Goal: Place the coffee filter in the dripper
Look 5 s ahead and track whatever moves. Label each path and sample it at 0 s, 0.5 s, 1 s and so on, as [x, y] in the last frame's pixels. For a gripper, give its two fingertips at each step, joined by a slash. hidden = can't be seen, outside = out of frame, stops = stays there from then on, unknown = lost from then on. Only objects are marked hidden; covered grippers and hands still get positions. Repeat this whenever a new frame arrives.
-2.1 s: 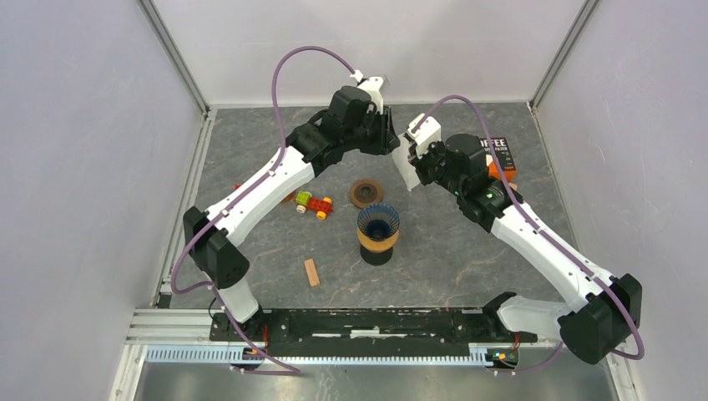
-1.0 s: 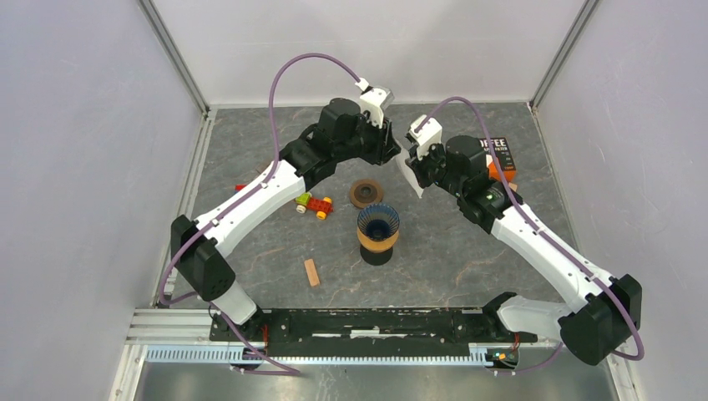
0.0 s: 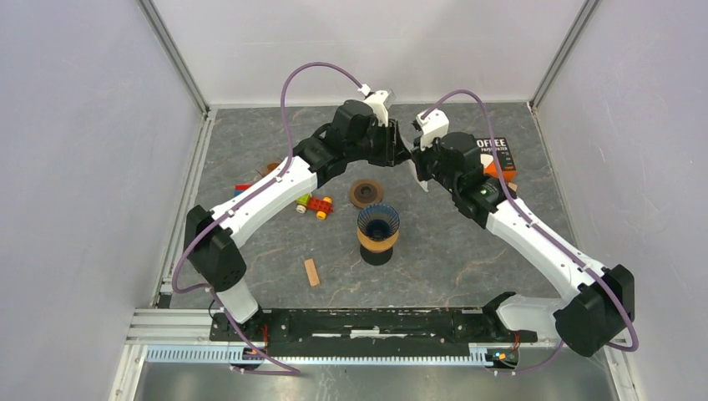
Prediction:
white paper coffee filter: [418, 167] [414, 163] [414, 163] [414, 161] [413, 160] [410, 162] [405, 167] [403, 175] [403, 181] [402, 188] [402, 191]
robot's left gripper: [400, 154]/[410, 155] [405, 156]/[408, 157] [398, 153]/[408, 154] [398, 156]/[408, 157] [405, 156]/[411, 157] [407, 155]/[407, 155] [404, 158]/[404, 158] [401, 166]/[401, 166] [402, 173]/[402, 173] [402, 175]/[402, 175] [403, 181]/[403, 181]
robot's right gripper: [413, 154]/[413, 154] [415, 149]/[415, 149] [416, 149]/[416, 149] [416, 148]/[416, 148] [417, 148]/[417, 148] [415, 151]/[415, 151] [408, 153]/[420, 146] [406, 159]/[415, 149] [405, 161]/[412, 151] [406, 166]/[412, 154] [408, 166]/[411, 160]

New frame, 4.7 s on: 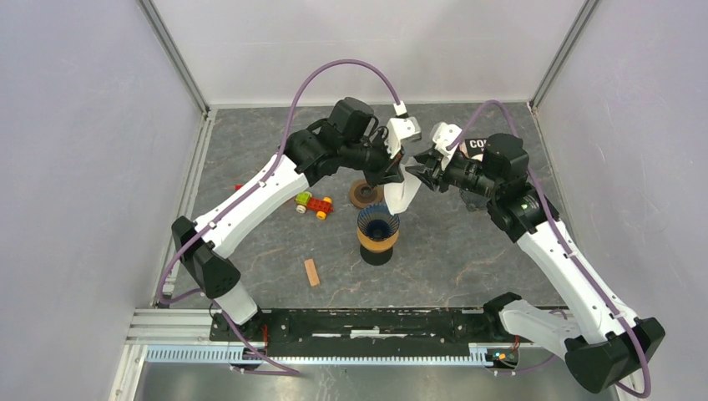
robot's left gripper: [403, 179]/[403, 179] [400, 181]/[400, 181] [398, 184]/[398, 184] stops
robot's right gripper: [406, 167]/[411, 158] [410, 167]/[415, 158] [407, 178]/[412, 165] [407, 181]/[411, 168] [409, 181]/[414, 166] [407, 185]/[411, 170] [408, 178]/[409, 173] [411, 177]/[411, 177] [409, 180]/[409, 179] [409, 182]/[410, 178] [412, 178]/[413, 176]

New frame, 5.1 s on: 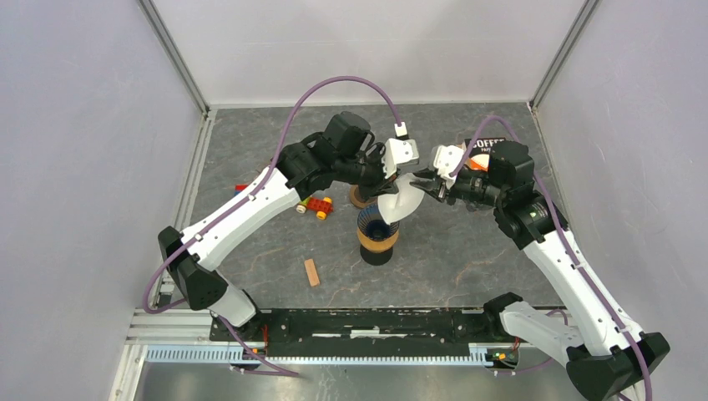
white paper coffee filter: [400, 199] [398, 208] [398, 209] [398, 208] [397, 206] [398, 205] [400, 206] [401, 203] [399, 191] [397, 179] [397, 175]
robot's left gripper: [398, 191]/[398, 191] [398, 200]/[398, 200] [398, 202]/[398, 202] [396, 199]/[396, 199] [397, 196]/[397, 196] [397, 196]/[397, 196] [398, 197]/[398, 197] [396, 187]/[399, 196] [378, 161]/[393, 182] [381, 156]/[392, 168] [382, 157]/[388, 162]
robot's right gripper: [411, 182]/[413, 174] [407, 191]/[412, 170] [405, 193]/[407, 181] [407, 187]/[407, 187] [407, 187]/[408, 182] [405, 191]/[408, 180] [404, 188]/[406, 181] [405, 183]/[405, 183] [404, 161]/[404, 161] [406, 156]/[406, 156] [407, 155]/[407, 155]

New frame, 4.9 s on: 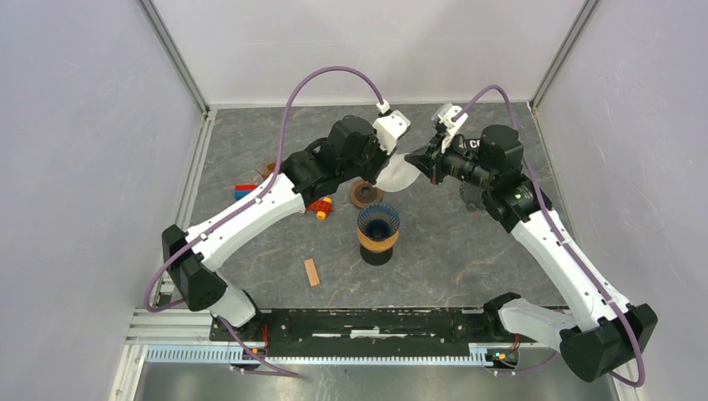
white paper coffee filter: [397, 174] [397, 179] [390, 207] [386, 208] [383, 209] [377, 211] [375, 212] [374, 211] [377, 190] [380, 153] [388, 147]
robot's left gripper: [383, 158]/[387, 162] [376, 157]/[396, 185] [369, 166]/[375, 206] [371, 182]/[381, 212] [366, 183]/[379, 207] [366, 191]/[376, 210] [372, 196]/[376, 205] [377, 199]/[377, 199] [384, 178]/[384, 178] [380, 139]/[380, 139] [386, 132]/[386, 132]
robot's right gripper: [407, 155]/[407, 155] [403, 159]/[403, 159] [392, 186]/[392, 186] [389, 196]/[389, 196] [390, 196]/[390, 196] [390, 193]/[393, 188] [392, 192]/[396, 185] [396, 189]/[400, 181] [401, 173]/[415, 153] [402, 142]/[419, 126] [395, 144]/[411, 134]

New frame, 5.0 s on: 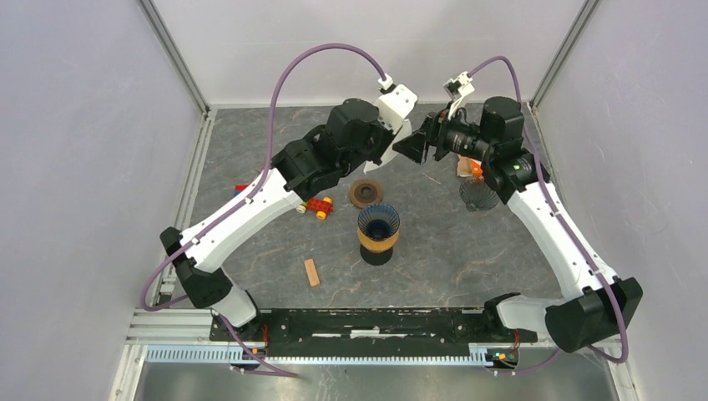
white paper coffee filter: [388, 146] [396, 151] [397, 153] [398, 153] [401, 157] [405, 161] [409, 164] [410, 161] [405, 167] [386, 180] [382, 209]
robot's left gripper: [387, 132]/[387, 132] [395, 133]/[395, 133] [396, 136]/[396, 136] [397, 136]/[397, 136] [400, 140]/[400, 140] [401, 142]/[401, 142] [405, 146]/[405, 146] [403, 151]/[403, 151] [404, 151]/[404, 151] [386, 168]/[386, 168] [391, 197]/[391, 197]
robot's right gripper: [395, 145]/[411, 135] [396, 148]/[411, 142] [393, 151]/[406, 147] [389, 153]/[398, 149] [388, 154]/[396, 151] [395, 153]/[400, 152] [399, 153]/[401, 152] [401, 147]/[408, 144] [405, 150]/[414, 146] [401, 173]/[411, 161] [397, 188]/[404, 172]

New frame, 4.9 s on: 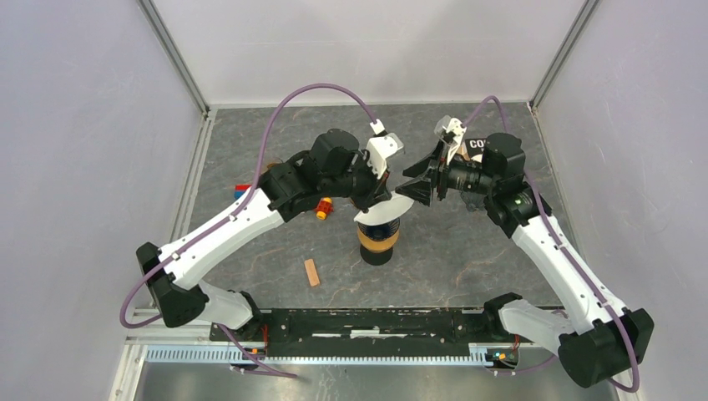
robot's left gripper: [391, 196]/[391, 196] [388, 200]/[388, 200] [381, 212]/[381, 212] [383, 205]/[383, 205] [383, 204]/[383, 204] [382, 203]/[382, 203] [379, 205]/[379, 205] stops
robot's right gripper: [396, 188]/[404, 172] [398, 190]/[404, 173] [401, 196]/[407, 177] [400, 214]/[402, 193] [395, 228]/[394, 205] [389, 233]/[387, 213] [390, 233]/[389, 225] [389, 234]/[388, 226] [389, 238]/[387, 221] [389, 235]/[387, 216] [392, 244]/[390, 229]

